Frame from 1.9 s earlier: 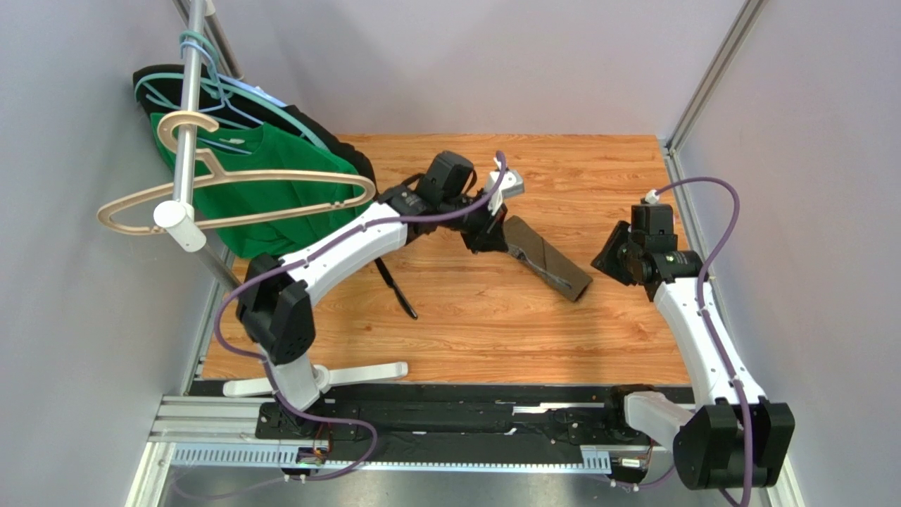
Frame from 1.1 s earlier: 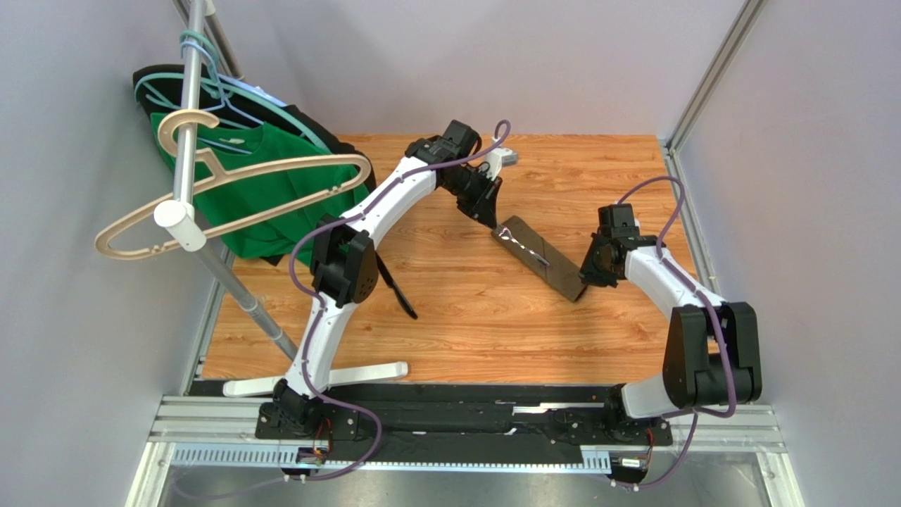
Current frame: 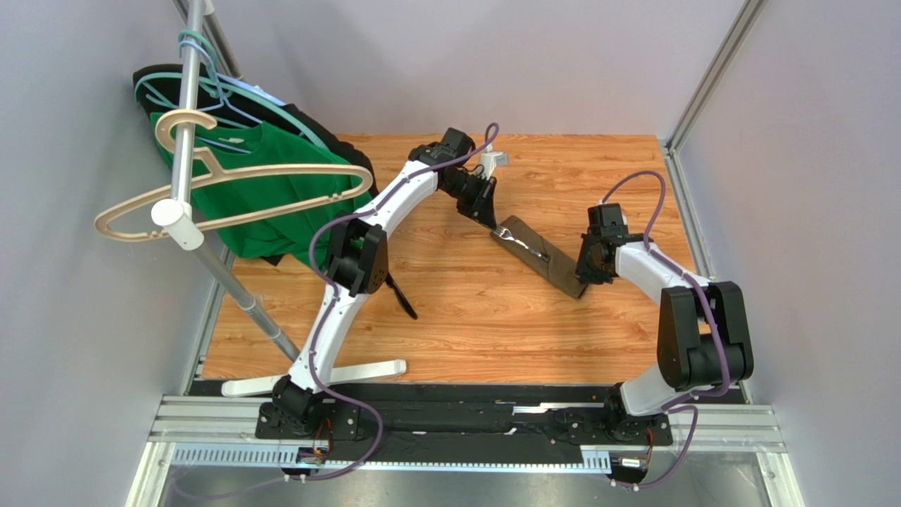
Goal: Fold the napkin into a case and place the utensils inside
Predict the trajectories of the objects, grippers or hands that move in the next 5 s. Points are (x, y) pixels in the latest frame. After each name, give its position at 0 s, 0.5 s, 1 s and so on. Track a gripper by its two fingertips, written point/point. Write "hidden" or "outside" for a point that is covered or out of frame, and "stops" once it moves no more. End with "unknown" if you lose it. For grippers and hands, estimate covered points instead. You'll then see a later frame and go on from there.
brown folded napkin: (541, 258) (541, 258) (541, 258) (541, 265) (549, 278) (551, 284) (549, 285) (528, 277) (518, 273) stops
silver fork: (522, 244) (521, 246) (521, 249) (522, 262) (533, 273) (529, 277) (526, 278) (516, 273) stops
robot's left gripper: (495, 228)/(495, 228) (493, 231)/(493, 231) (493, 235)/(493, 235) (494, 248)/(494, 248) (508, 258)/(508, 258) (503, 263)/(503, 263) (501, 264)/(501, 264) (487, 257)/(487, 257) stops
robot's right gripper: (582, 279)/(582, 279) (582, 279)/(582, 279) (580, 278)/(580, 278) (569, 276)/(569, 276) (566, 285)/(566, 285) (564, 271)/(564, 271) (533, 270)/(533, 270) (502, 261)/(502, 261) (533, 260)/(533, 260) (561, 289)/(561, 289) (559, 302)/(559, 302)

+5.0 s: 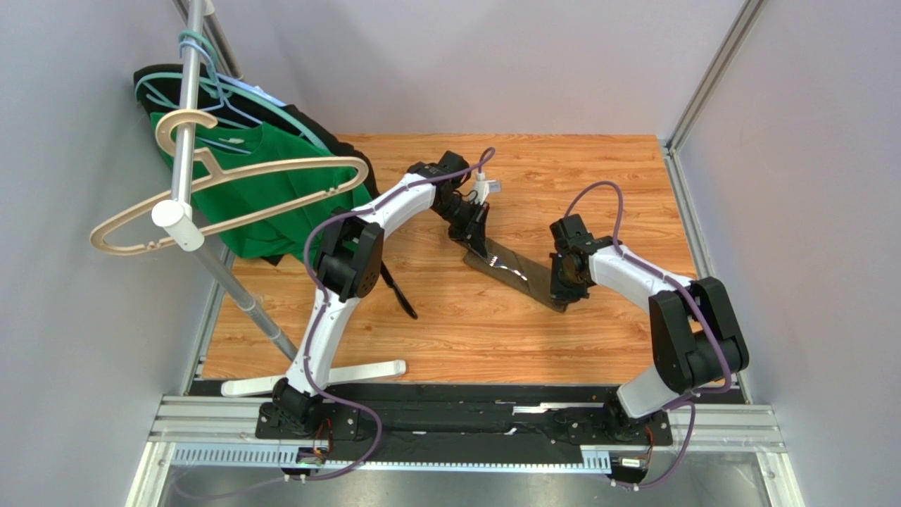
black knife: (394, 284) (394, 284) (394, 284) (394, 284) (394, 284) (394, 284) (394, 287) (417, 298) (481, 322) (490, 318) (489, 320)
robot's left gripper: (487, 258)/(487, 258) (493, 262)/(493, 262) (500, 265)/(500, 265) (491, 257)/(509, 260) (488, 221)/(512, 230) (403, 215)/(426, 252) (369, 229)/(397, 263) (369, 240)/(399, 270) (413, 274)/(436, 276) (443, 301)/(470, 295) (457, 296)/(476, 291)
robot's right gripper: (559, 302)/(559, 302) (557, 302)/(557, 302) (558, 302)/(558, 302) (556, 299)/(556, 299) (544, 279)/(551, 280) (433, 275)/(451, 268) (383, 293)/(399, 283) (404, 293)/(404, 293) (486, 327)/(486, 327) (492, 324)/(493, 324) (492, 323)/(492, 322)

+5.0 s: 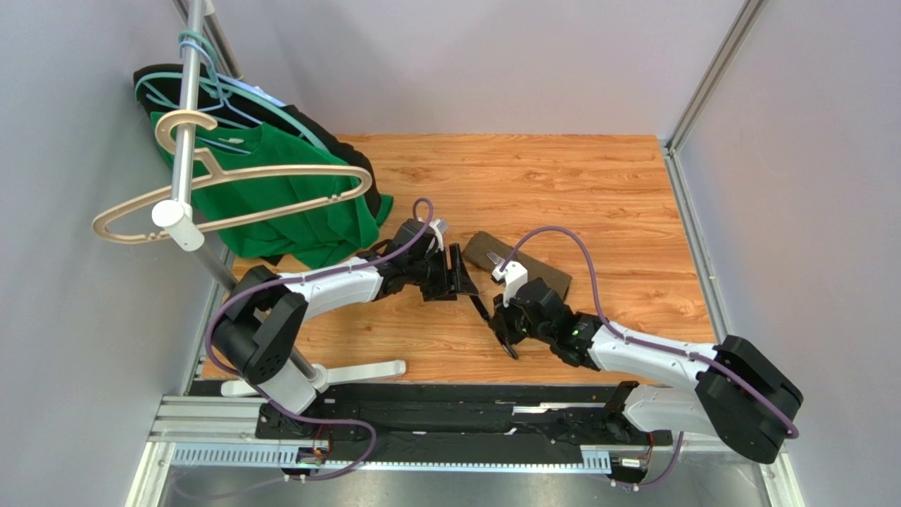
black knife: (489, 320) (490, 321) (492, 315) (494, 299) (497, 290) (487, 300) (487, 303) (488, 291) (491, 256) (489, 244) (489, 240)
robot's left gripper: (457, 297)/(477, 292) (472, 288)/(474, 287) (479, 281)/(479, 281) (472, 274)/(478, 274) (456, 259)/(468, 261) (459, 275)/(469, 277) (464, 281)/(469, 282) (469, 274)/(469, 274) (467, 235)/(467, 235) (465, 223)/(465, 223) (466, 222)/(466, 222)
robot's right gripper: (492, 323)/(492, 323) (493, 326)/(493, 326) (483, 328)/(498, 317) (493, 325)/(497, 322) (503, 316)/(507, 312) (501, 325)/(504, 320) (500, 325)/(504, 321) (499, 325)/(515, 308) (563, 286)/(565, 286) (555, 306)/(555, 306) (551, 289)/(551, 289)

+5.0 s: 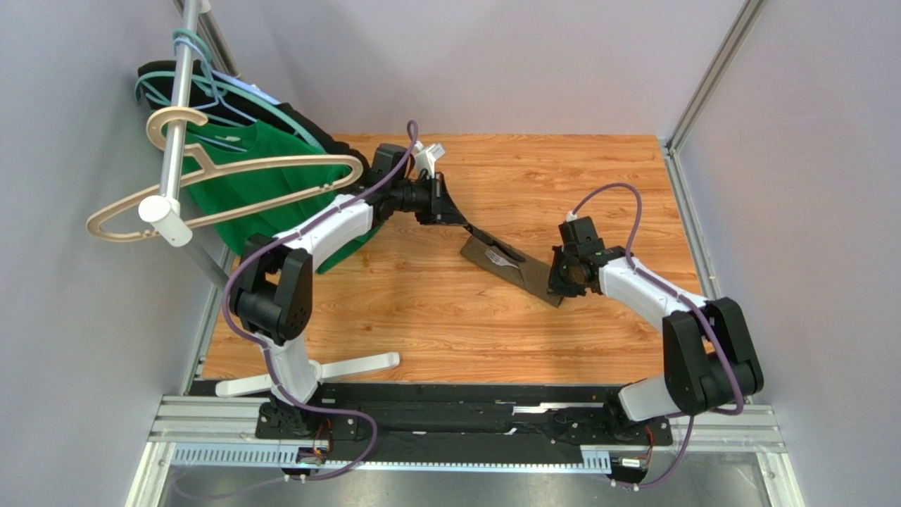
brown folded napkin: (514, 269) (523, 271) (532, 273) (532, 273) (532, 273) (532, 273) (532, 273) (534, 272) (538, 268) (542, 268) (545, 275)
silver fork: (514, 268) (523, 270) (532, 273) (532, 273) (532, 273) (532, 273) (532, 273) (534, 273) (540, 272) (542, 272) (542, 281)
black knife: (489, 239) (499, 246) (500, 248) (500, 249) (498, 255) (497, 254) (500, 255) (509, 256) (515, 256) stops
robot's left gripper: (466, 222)/(466, 222) (483, 232)/(483, 232) (472, 234)/(472, 234) (470, 233)/(470, 233) (467, 238)/(467, 238) (468, 236)/(468, 236) (472, 238)/(472, 238) (488, 244)/(488, 244) (496, 244)/(496, 244) (498, 245)/(498, 245) (497, 252)/(497, 252)
robot's right gripper: (551, 291)/(551, 291) (566, 295)/(566, 295) (577, 298)/(577, 298) (576, 298)/(576, 298) (576, 298)/(576, 298) (576, 298)/(576, 298) (576, 298)/(576, 298) (576, 298)/(576, 298) (575, 299)/(575, 299) (573, 290)/(573, 290) (536, 233)/(541, 235)

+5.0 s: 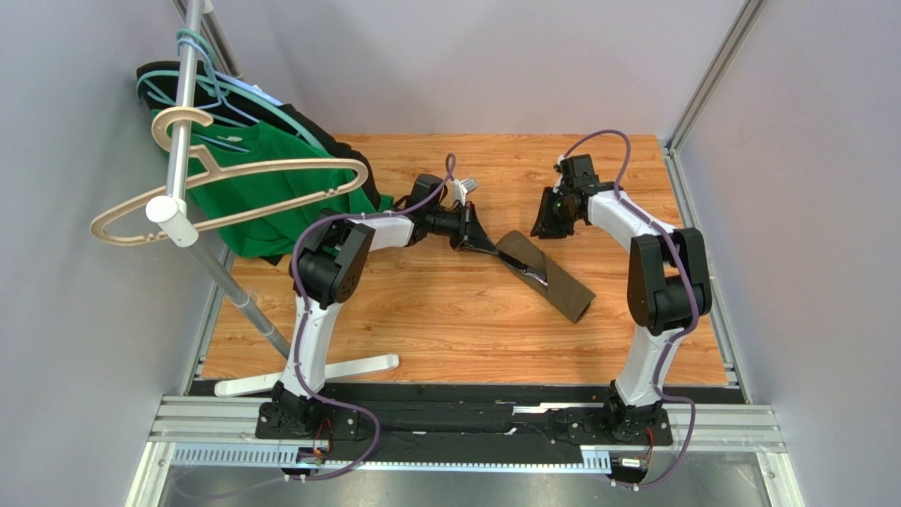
brown folded napkin: (545, 276) (544, 277) (539, 280) (537, 280) (536, 280) (536, 280) (533, 280) (528, 279) stops
silver fork: (542, 282) (542, 283) (536, 283) (534, 283) (532, 283) (531, 283) (528, 282) stops
robot's left gripper: (497, 252)/(497, 252) (497, 253)/(497, 253) (499, 246)/(499, 246) (498, 250)/(498, 250) (502, 253)/(502, 253) (506, 256)/(506, 256) (497, 261)/(508, 253) (487, 257)/(505, 248) (478, 242)/(498, 237) (479, 238)/(479, 238) (474, 244)/(474, 244)
robot's right gripper: (534, 234)/(540, 236) (517, 248)/(522, 249) (510, 253)/(510, 253) (509, 255)/(509, 255) (507, 256)/(507, 256) (507, 257)/(507, 257) (502, 257)/(502, 257) stops

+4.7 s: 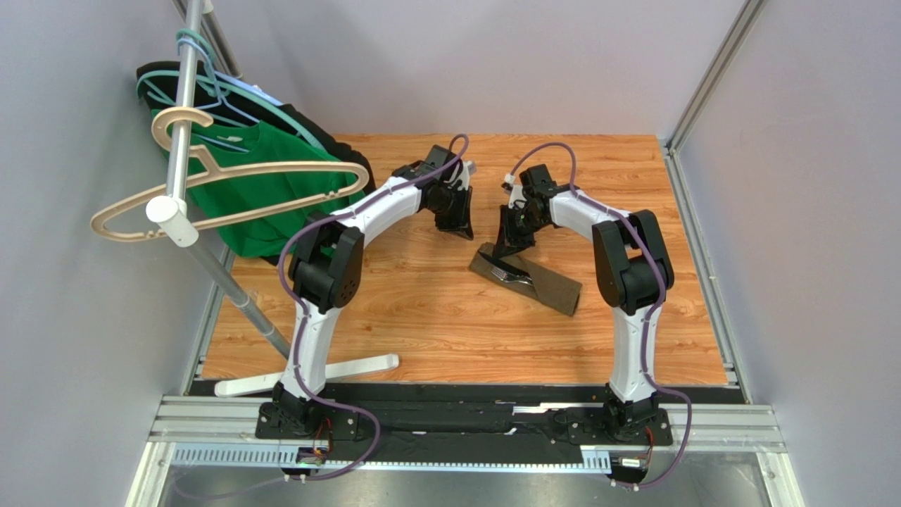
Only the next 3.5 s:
robot's left gripper: (473, 238)/(473, 238) (476, 247)/(476, 247) (473, 252)/(473, 252) (476, 254)/(476, 254) (476, 254)/(476, 254) (483, 215)/(484, 216) (492, 287)/(495, 289) (461, 300)/(466, 310)
robot's right gripper: (495, 256)/(495, 256) (495, 256)/(495, 256) (495, 256)/(495, 256) (495, 256)/(495, 256) (495, 256)/(495, 256) (490, 249)/(495, 250) (527, 253)/(546, 254) (543, 295)/(572, 296)

